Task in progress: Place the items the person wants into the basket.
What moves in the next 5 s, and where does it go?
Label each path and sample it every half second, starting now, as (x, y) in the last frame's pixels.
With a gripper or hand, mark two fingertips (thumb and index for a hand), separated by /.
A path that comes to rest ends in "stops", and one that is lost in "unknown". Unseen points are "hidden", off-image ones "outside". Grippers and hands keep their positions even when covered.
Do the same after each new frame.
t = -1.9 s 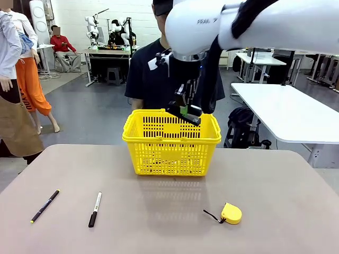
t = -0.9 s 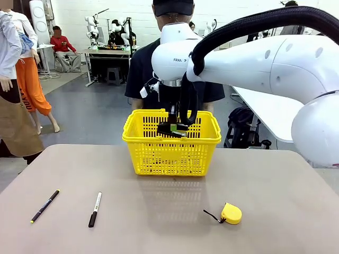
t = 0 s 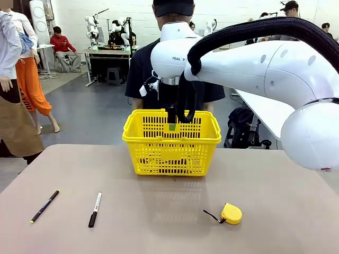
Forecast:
robot's right gripper: (174, 120)/(172, 130) (177, 111)/(174, 122) (232, 80)/(221, 92) (306, 121)/(289, 132) (298, 131)/(280, 141) (299, 130)/(282, 141) (334, 115)/(329, 127) outside outside outside outside

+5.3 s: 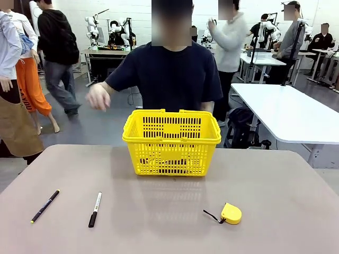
hand on the left: (109, 107)/(104, 111) (104, 148)/(98, 166) (102, 153)/(97, 173) (102, 152)/(96, 171) (103, 150)/(97, 170) (105, 149)/(99, 168) (106, 148)/(100, 167) stops
robot's left gripper: outside outside outside outside (56, 142)/(55, 127) (64, 166)/(46, 147) (68, 165)/(47, 150) (68, 165)/(47, 150) (68, 166)/(48, 151) (75, 189)/(49, 178) (90, 200)/(62, 195)

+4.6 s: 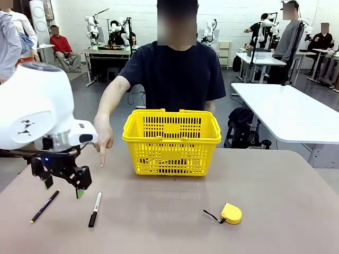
white marker with black cap: (95, 210) (95, 210) (95, 210) (95, 210) (95, 210) (94, 210) (89, 205) (76, 180) (62, 155) (56, 131) (106, 117)
hand on the left: (109, 148)/(102, 166) (109, 148)/(102, 167) (109, 149)/(102, 167) (118, 138)/(115, 148) outside outside outside outside outside outside outside
robot's left gripper: (77, 194)/(49, 185) (92, 200)/(64, 195) (103, 203)/(77, 199) (103, 206)/(77, 203) (103, 207)/(78, 205) (100, 208)/(85, 207) (96, 209)/(90, 208) (95, 209)/(91, 209) (78, 185)/(75, 183) (56, 136)/(54, 134) (121, 114)/(119, 112)

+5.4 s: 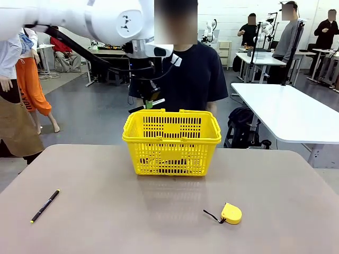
white marker with black cap: (147, 106) (154, 105) (153, 106) (153, 115) (156, 127) (158, 145) (158, 162) stops
robot's left gripper: (147, 108)/(146, 106) (156, 106)/(154, 105) (155, 106)/(153, 105) (154, 117)/(152, 115) (156, 128)/(155, 126) (162, 138)/(156, 130) (162, 138)/(157, 131) (164, 137)/(155, 126) (161, 117)/(151, 105) (109, 118)/(103, 102) (82, 126)/(75, 110)

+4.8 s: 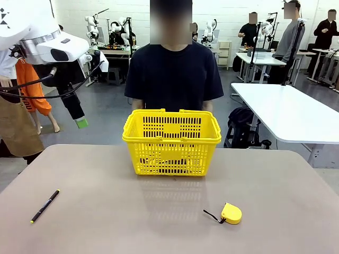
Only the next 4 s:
robot's left gripper: (84, 126)/(77, 110) (83, 126)/(76, 110) (77, 119)/(71, 104) outside outside outside stops

